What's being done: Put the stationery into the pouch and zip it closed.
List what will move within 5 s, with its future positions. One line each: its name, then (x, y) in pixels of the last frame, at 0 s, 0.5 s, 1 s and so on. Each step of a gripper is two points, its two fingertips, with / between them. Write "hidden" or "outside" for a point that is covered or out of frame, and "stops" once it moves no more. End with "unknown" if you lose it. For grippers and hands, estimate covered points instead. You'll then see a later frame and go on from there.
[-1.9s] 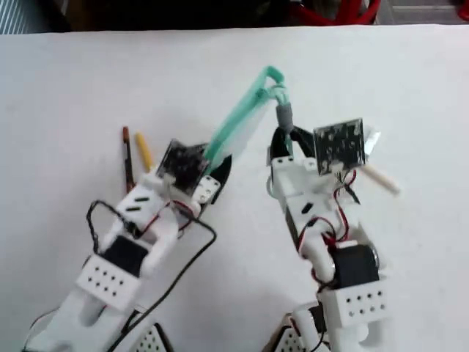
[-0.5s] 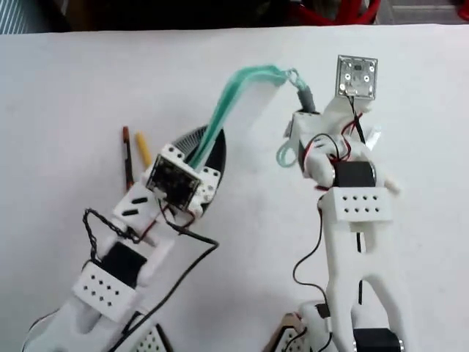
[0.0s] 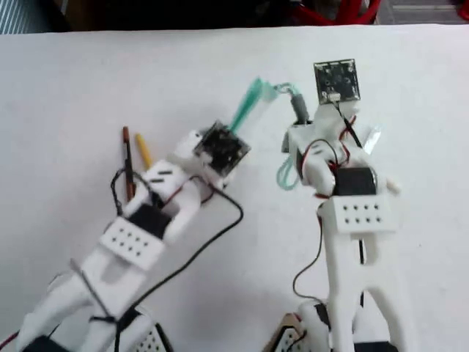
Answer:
clear pouch with teal trim: (227, 139) (222, 147) (216, 149) (209, 149) (204, 148) (204, 148) (207, 145) (209, 139) (210, 134) (228, 136) (239, 135)
yellow pen: (151, 172) (152, 172) (152, 172) (152, 171) hidden hidden hidden (150, 163) (149, 160) stops
left gripper: (221, 136)/(228, 140) (226, 136)/(232, 140) (219, 138)/(225, 142) (210, 139)/(216, 143) (204, 138)/(210, 142) (205, 137)/(211, 142) (206, 136)/(212, 141) (208, 134)/(214, 138) (209, 131)/(215, 136) (222, 135)/(228, 140) (229, 134)/(235, 139)
right gripper: (298, 122)/(308, 121) (310, 105)/(320, 105) (285, 123)/(304, 120) (263, 133)/(285, 128) (251, 132)/(265, 127) (253, 129)/(260, 125) (258, 109)/(266, 106) (260, 75)/(268, 72) (256, 45)/(265, 42) (276, 26)/(286, 24) (307, 44)/(324, 44)

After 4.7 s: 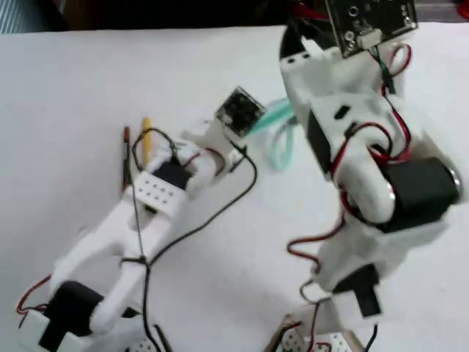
clear pouch with teal trim: (240, 139) (238, 132) (237, 125) (238, 121) (245, 124) (251, 126) (255, 129) (258, 132) (261, 135) (264, 133) (266, 132)
left gripper: (232, 138)/(237, 143) (228, 132)/(234, 137) (224, 125)/(230, 131) (222, 124)/(229, 130) (225, 128)/(232, 134) (227, 133)/(234, 139) (231, 137)/(238, 143) (236, 140)/(243, 146) (240, 142)/(247, 148) stops
right gripper: (290, 21)/(301, 18) (318, 59)/(339, 60) (345, 98)/(377, 102) (357, 115)/(397, 120) (348, 98)/(389, 103) (338, 81)/(381, 85) (330, 73)/(374, 77) (326, 79)/(367, 85) (326, 82)/(366, 88) (342, 76)/(388, 74) (358, 69)/(411, 59)

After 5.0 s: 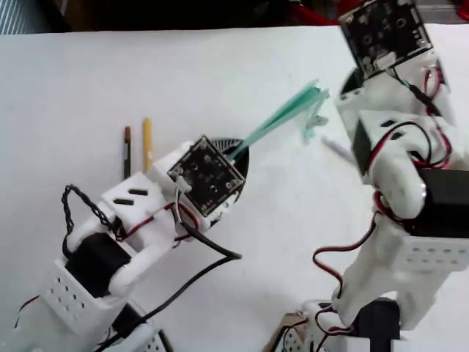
clear pouch with teal trim: (266, 132) (258, 120) (253, 113) (253, 111) (253, 110) (253, 110) (253, 109) (257, 115) (260, 124) (260, 128) (265, 132)
left gripper: (242, 140)/(248, 146) (229, 126)/(236, 133) (221, 118)/(228, 124) (220, 117)/(228, 123) (219, 116)/(227, 122) (219, 115)/(226, 122) (218, 117)/(226, 123) (221, 125)/(228, 131) (225, 134)/(231, 141) (228, 139)/(235, 146) (238, 145)/(245, 151)
right gripper: (358, 69)/(411, 59) (357, 102)/(413, 89) (347, 121)/(405, 106) (323, 118)/(383, 106) (299, 116)/(361, 106) (286, 113)/(337, 105) (283, 111)/(311, 103) (286, 109)/(306, 101) (285, 117)/(316, 100) (298, 115)/(316, 107) (314, 108)/(329, 108)

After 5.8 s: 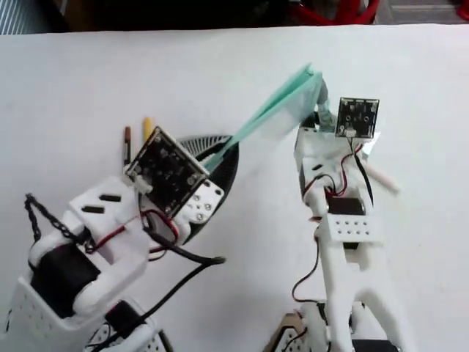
clear pouch with teal trim: (262, 125) (267, 133) (272, 141) (279, 144) (291, 147) (295, 152) (296, 153) (281, 150) (266, 148) (256, 146) (250, 148)
left gripper: (232, 136)/(239, 142) (239, 146)/(246, 152) (246, 156)/(252, 161) (251, 161)/(257, 166) (261, 157)/(270, 164) (272, 163)/(287, 174) (270, 160)/(286, 169) (250, 158)/(264, 166) (229, 156)/(242, 163) (215, 158)/(228, 164) (206, 167)/(221, 171)
right gripper: (314, 112)/(325, 113) (324, 95)/(337, 93) (332, 78)/(347, 75) (329, 68)/(348, 67) (323, 83)/(340, 81) (327, 94)/(340, 92) (325, 89)/(333, 89) (340, 110)/(360, 106) (356, 131)/(387, 124) (363, 157)/(398, 141) (360, 172)/(389, 150)

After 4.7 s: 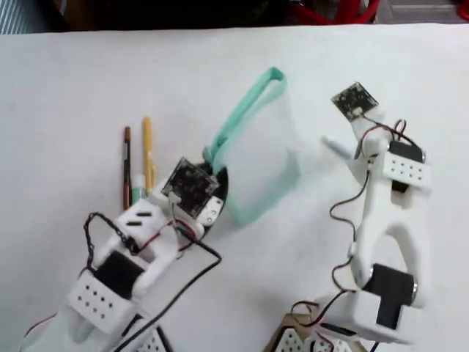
clear pouch with teal trim: (256, 147) (246, 149) (257, 157) (262, 159) (262, 159) (263, 160) (265, 162) (267, 166) (267, 167) (266, 168) (264, 156)
pastel blue and pink pen: (361, 165) (361, 165) (361, 165) (360, 165) (366, 152) (357, 100) (330, 44) (301, 55) (303, 78) (305, 102) hidden
left gripper: (213, 161)/(226, 166) (202, 171)/(218, 174) (214, 178)/(229, 182) (220, 180)/(235, 184) (221, 179)/(236, 183) (222, 181)/(238, 185) (224, 183)/(241, 188) (225, 184)/(241, 189) (222, 181)/(239, 186) (220, 178)/(236, 184) (219, 177)/(234, 183)
right gripper: (361, 170)/(392, 148) (359, 174)/(387, 152) (359, 174)/(382, 155) (360, 174)/(374, 163) (367, 161)/(375, 155) (351, 106)/(366, 105) (318, 49)/(340, 53) (291, 74)/(310, 74) (293, 91)/(312, 91) (294, 109)/(313, 108) (297, 116)/(323, 109)

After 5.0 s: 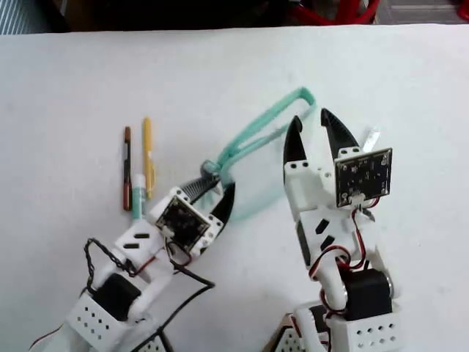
small white eraser: (370, 144) (370, 144) hidden hidden hidden hidden hidden hidden hidden (368, 92) (341, 75)
right gripper: (297, 116)/(323, 109) (300, 115)/(326, 109) (368, 96)/(393, 105) (366, 110)/(391, 120) (364, 124)/(389, 134) (363, 136)/(386, 145) (365, 138)/(379, 144) (362, 140)/(376, 145) (356, 132)/(369, 138) (361, 88)/(377, 94) (330, 78)/(352, 81)

